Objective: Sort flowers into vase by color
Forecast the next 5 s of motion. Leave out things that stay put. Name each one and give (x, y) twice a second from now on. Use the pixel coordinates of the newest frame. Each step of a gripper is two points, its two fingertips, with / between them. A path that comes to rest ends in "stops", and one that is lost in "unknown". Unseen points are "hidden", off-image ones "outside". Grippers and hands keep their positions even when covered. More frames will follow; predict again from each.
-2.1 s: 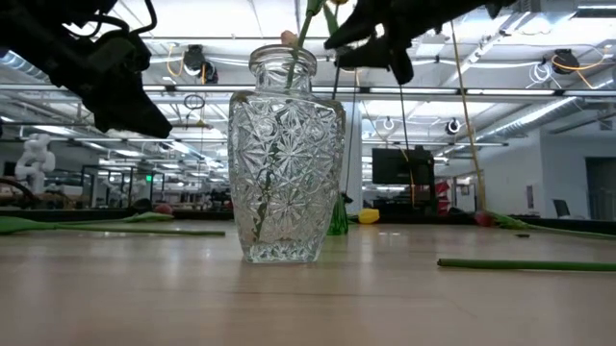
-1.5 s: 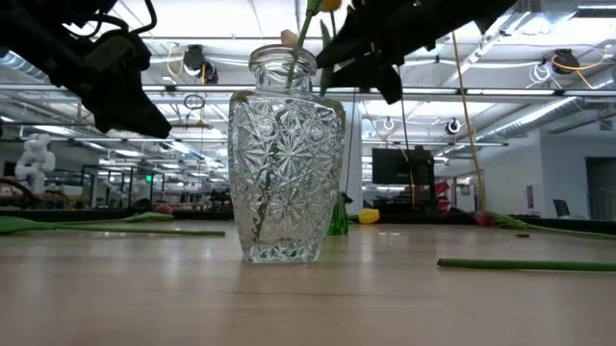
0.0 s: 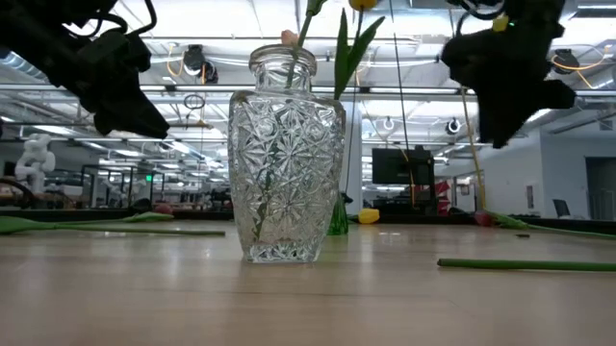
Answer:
peach tulip: (82, 228) (82, 228) (82, 228) (82, 228) (82, 228) (82, 228) (82, 210) (107, 207) (140, 209) (165, 221) (173, 232)
robot's left gripper: (166, 134)/(167, 126) (178, 140)/(183, 131) (180, 135)/(192, 126) (70, 184)/(58, 181) (47, 219)/(27, 222) (22, 237)/(4, 240) (56, 219)/(55, 219) (114, 167)/(114, 167) (181, 197)/(181, 197) (192, 207)/(177, 210) (196, 199)/(174, 205)
robot's right gripper: (485, 144)/(496, 148) (496, 165)/(499, 168) (498, 164)/(499, 166) (498, 165)/(498, 166) (497, 165)/(498, 166) (495, 163)/(496, 165) (495, 163)/(495, 165) (483, 155)/(483, 156) (477, 154)/(478, 156) (464, 147)/(465, 149) (459, 143)/(460, 145)

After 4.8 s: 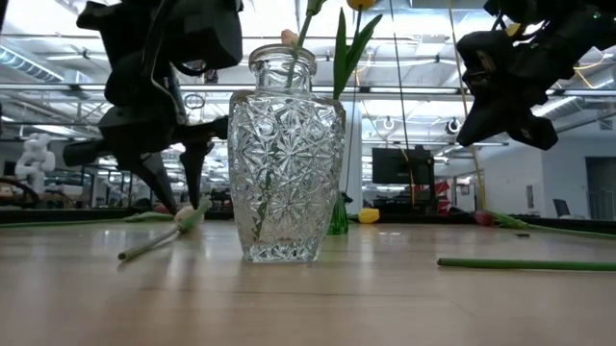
peach tulip: (173, 232) (173, 232) (173, 232) (173, 232) (173, 232) (140, 232) (152, 182) (205, 69) (258, 14) (279, 10) (297, 14)
robot's left gripper: (194, 206)/(173, 210) (176, 167)/(155, 173) (174, 152)/(189, 147) (179, 171)/(205, 164) (165, 201)/(203, 195) (160, 230)/(183, 230) (190, 188)/(191, 188) (217, 54)/(218, 53) outside outside outside
robot's right gripper: (459, 143)/(460, 145) (464, 148)/(465, 149) (482, 153)/(482, 154) (489, 154)/(489, 155) (490, 154)/(490, 155) (490, 154)/(489, 155) (489, 154)/(489, 155) (480, 151)/(480, 153) (456, 141)/(457, 143) (452, 138)/(454, 140) (448, 134)/(449, 136)

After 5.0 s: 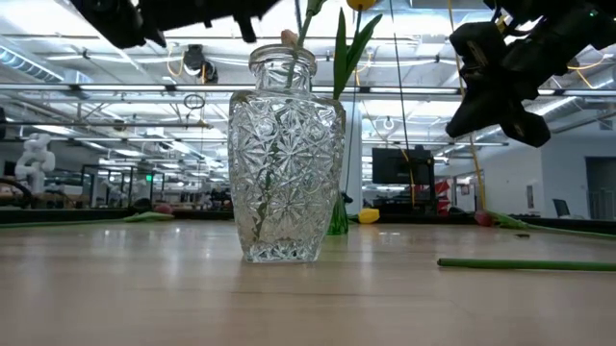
peach tulip: (297, 14) (309, 38) (314, 57) (316, 56) (315, 73) (312, 95) (310, 104) (310, 105) (310, 108) stops
yellow tulip: (339, 96) (339, 96) (339, 96) (339, 96) (337, 96) (314, 95) (303, 94) stops
pale pink tulip: (308, 120) (308, 121) (310, 122) (308, 120) hidden (284, 120) (284, 120) hidden hidden hidden (284, 120)
robot's left gripper: outside outside outside outside (321, 37)/(321, 36) (319, 80)/(319, 79) (320, 74)/(321, 70) (318, 43)/(320, 37) (313, 54)/(314, 49) (292, 16)/(293, 9) (227, 37)/(228, 27)
robot's right gripper: (448, 134)/(449, 136) (447, 133)/(449, 135) (447, 133)/(449, 135) (447, 132)/(448, 134) (447, 132)/(448, 134) (447, 132)/(448, 134) (447, 132)/(448, 134) (447, 132)/(448, 134) (447, 132)/(448, 134) (453, 131)/(454, 133) (469, 125)/(469, 125)

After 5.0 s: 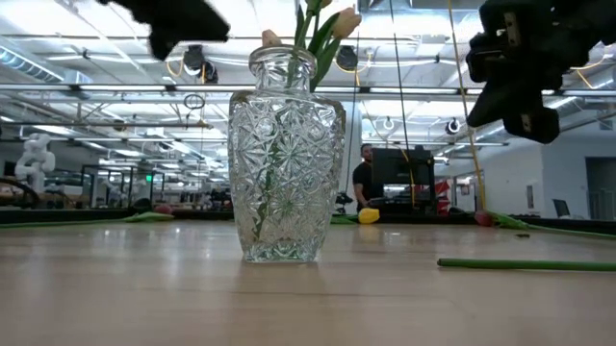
black tulip: (587, 266) (587, 266) (587, 266) (587, 266) (587, 266) (588, 267) (590, 269) hidden (582, 242) stops
robot's left gripper: (227, 37)/(228, 27) (164, 101)/(167, 93) (151, 120)/(151, 114) (132, 109)/(125, 101) (132, 108)/(127, 100) (141, 100)/(137, 91) (148, 93)/(145, 83) (151, 95)/(148, 85) (155, 97)/(153, 87) stops
robot's right gripper: (469, 125)/(469, 125) (486, 124)/(486, 124) (507, 122)/(507, 122) (551, 133)/(552, 133) outside outside outside outside (595, 236)/(595, 236) (567, 176)/(580, 177) (563, 198)/(613, 206)

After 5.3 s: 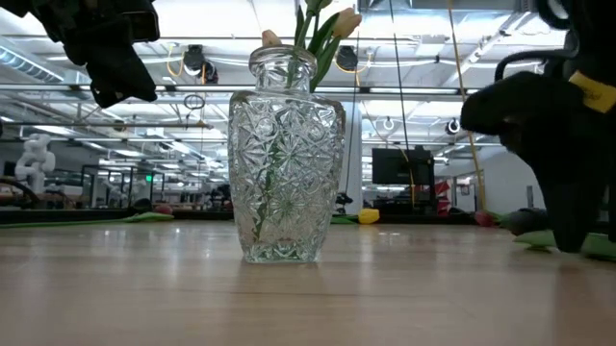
black tulip: (585, 242) (577, 239) (497, 114) (433, 14) hidden (301, 7) (283, 19) (295, 45) (292, 74) (290, 85) (290, 86)
robot's left gripper: (155, 97)/(154, 87) (155, 97)/(153, 88) (173, 64)/(168, 55) (164, 52)/(159, 42) stops
robot's right gripper: (572, 250)/outside outside (460, 106)/(461, 106) outside outside outside outside outside outside outside outside

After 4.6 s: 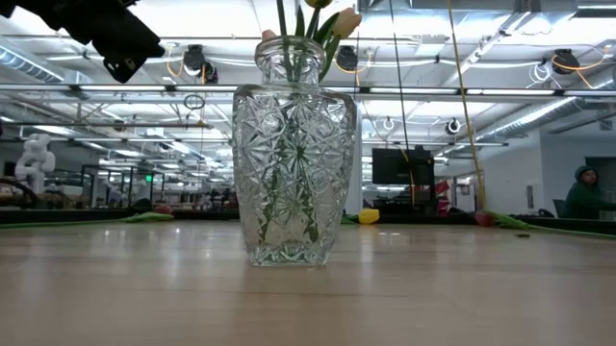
robot's left gripper: (163, 51)/(158, 40) (163, 51)/(158, 40) (163, 51)/(158, 40) (163, 51)/(158, 40) (176, 78)/(177, 64) (172, 118)/(186, 104) (168, 154)/(186, 148) (145, 189)/(164, 189) (131, 210)/(150, 213) (140, 218)/(160, 221) (146, 220)/(159, 222)
robot's right gripper: outside outside outside outside outside (594, 89)/(594, 89) (534, 130)/(534, 130) (512, 134)/(512, 134) (512, 133)/(512, 133) (504, 126)/(504, 126) (495, 122)/(495, 122)

